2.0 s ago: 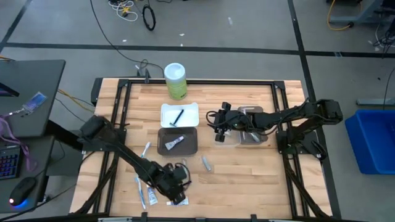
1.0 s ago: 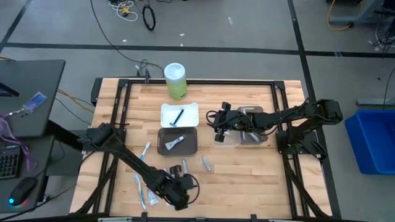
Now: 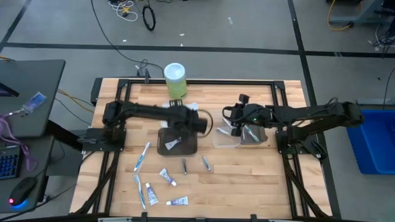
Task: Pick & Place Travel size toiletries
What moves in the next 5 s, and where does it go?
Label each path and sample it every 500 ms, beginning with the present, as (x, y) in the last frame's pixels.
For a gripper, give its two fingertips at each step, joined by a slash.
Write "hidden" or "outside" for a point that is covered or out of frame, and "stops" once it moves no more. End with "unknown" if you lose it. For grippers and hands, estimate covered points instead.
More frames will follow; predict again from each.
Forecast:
small toothpaste tube: (168, 177) (168, 177) (168, 177) (168, 177) (168, 177) hidden hidden hidden hidden hidden (189, 158)
robot's left gripper: (178, 117)/(178, 118) (178, 106)/(178, 107) (175, 106)/(176, 108) (179, 112)/(180, 116) (174, 135)/(174, 139) (159, 133)/(162, 136) (188, 169)/(188, 173) (183, 177)/(181, 184) (171, 178)/(168, 185) (167, 176)/(165, 181) (188, 163)/(188, 165)
robot's right gripper: (224, 116)/(225, 110) (228, 118)/(229, 112) (229, 119)/(230, 114) (228, 119)/(230, 114) (226, 122)/(227, 116) (226, 124)/(226, 119) (224, 123)/(225, 118) stops

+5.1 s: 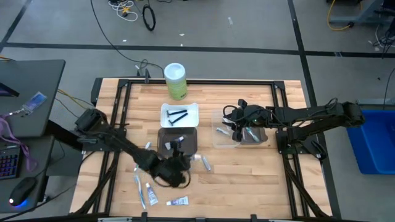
small toothpaste tube: (189, 158) hidden hidden hidden hidden (185, 145) stops
robot's left gripper: (191, 156)/(192, 157) (181, 142)/(182, 144) (183, 144)/(185, 149) (194, 150)/(195, 154) (175, 132)/(177, 137) (175, 133)/(177, 137) (184, 142)/(186, 145) stops
robot's right gripper: (222, 122)/(224, 117) (222, 122)/(224, 117) (223, 122)/(223, 117) (218, 120)/(219, 115) (214, 155)/(214, 149) (206, 181)/(207, 176) (206, 170)/(208, 166) (206, 168)/(208, 166) (209, 171)/(210, 169) (225, 144)/(226, 142) (227, 140)/(228, 138)

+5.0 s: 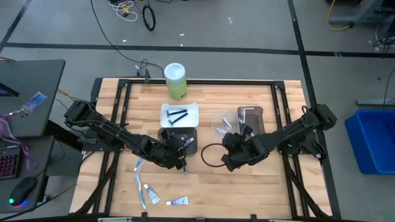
robot's left gripper: (186, 142)/(188, 147) (188, 145)/(189, 149) (188, 145)/(190, 149) (188, 145)/(190, 149) (188, 145)/(190, 149) (190, 148)/(192, 152) (167, 151)/(169, 154) (141, 151)/(144, 154) (138, 151)/(144, 157) (141, 152)/(142, 153) (146, 146)/(147, 146)
robot's right gripper: (227, 140)/(228, 138) (228, 138)/(230, 136) (229, 132)/(230, 130) (222, 138)/(224, 135) (212, 135)/(215, 129) (195, 148)/(196, 142) (206, 165)/(206, 159) (209, 173)/(208, 167) (211, 179)/(210, 173) (207, 174)/(206, 168) (199, 158)/(199, 151)

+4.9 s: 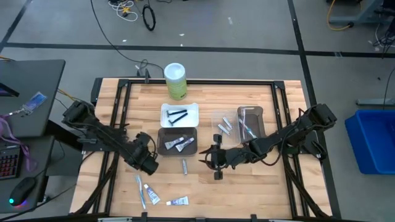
blue and white toothbrush: hidden (171, 144) (187, 135) (189, 135) (191, 139) hidden hidden hidden hidden (250, 128) (251, 128)
robot's left gripper: (139, 146)/(140, 146) (173, 140)/(175, 142) (187, 132)/(189, 133) (190, 131)/(191, 132) (191, 134)/(193, 136) (190, 137)/(192, 140) (190, 138)/(193, 141) stops
robot's right gripper: (199, 160)/(199, 154) (193, 155)/(193, 145) (186, 150)/(186, 141) (185, 139)/(185, 134) (186, 141)/(186, 140) (196, 139)/(196, 138) (240, 126)/(241, 125) (251, 124)/(253, 122) (244, 123)/(249, 119) (243, 108)/(248, 104) (245, 114)/(250, 110)

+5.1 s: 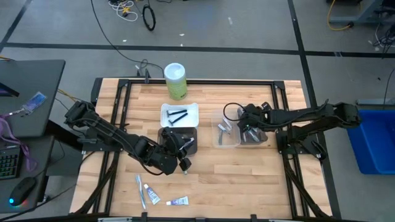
robot's left gripper: (191, 140)/(193, 143) (191, 140)/(193, 143) (191, 140)/(193, 144) (191, 140)/(194, 144) (191, 140)/(194, 144) (191, 140)/(194, 144) (191, 140)/(194, 144) (191, 139)/(193, 142) (191, 141)/(194, 144) (192, 148)/(194, 152) (196, 170)/(198, 174)
robot's right gripper: (246, 114)/(250, 111) (246, 114)/(247, 113) (250, 120)/(250, 120) (253, 122)/(253, 122) (245, 117)/(246, 117) (245, 124)/(245, 124) (237, 113)/(237, 113) (228, 110)/(228, 110) (227, 114)/(228, 114) (222, 119)/(222, 118) (222, 118)/(222, 118)

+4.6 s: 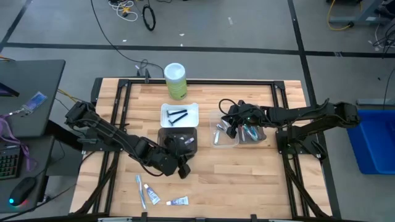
robot's left gripper: (192, 151)/(194, 155) (196, 170)/(198, 174) (197, 182)/(198, 186) (194, 184)/(195, 189) (188, 181)/(194, 184) (183, 173)/(190, 175) (180, 171)/(187, 173) (180, 169)/(187, 171) (178, 171)/(185, 173) (190, 173)/(192, 174) (201, 164)/(203, 166)
robot's right gripper: (222, 118)/(222, 118) (222, 118)/(222, 118) (222, 118)/(222, 118) (221, 118)/(221, 117) (220, 117)/(220, 117) (220, 116)/(220, 116) (219, 116)/(219, 116) (219, 116)/(219, 116) (219, 116)/(219, 116) (219, 116)/(219, 116) (219, 128)/(219, 128)

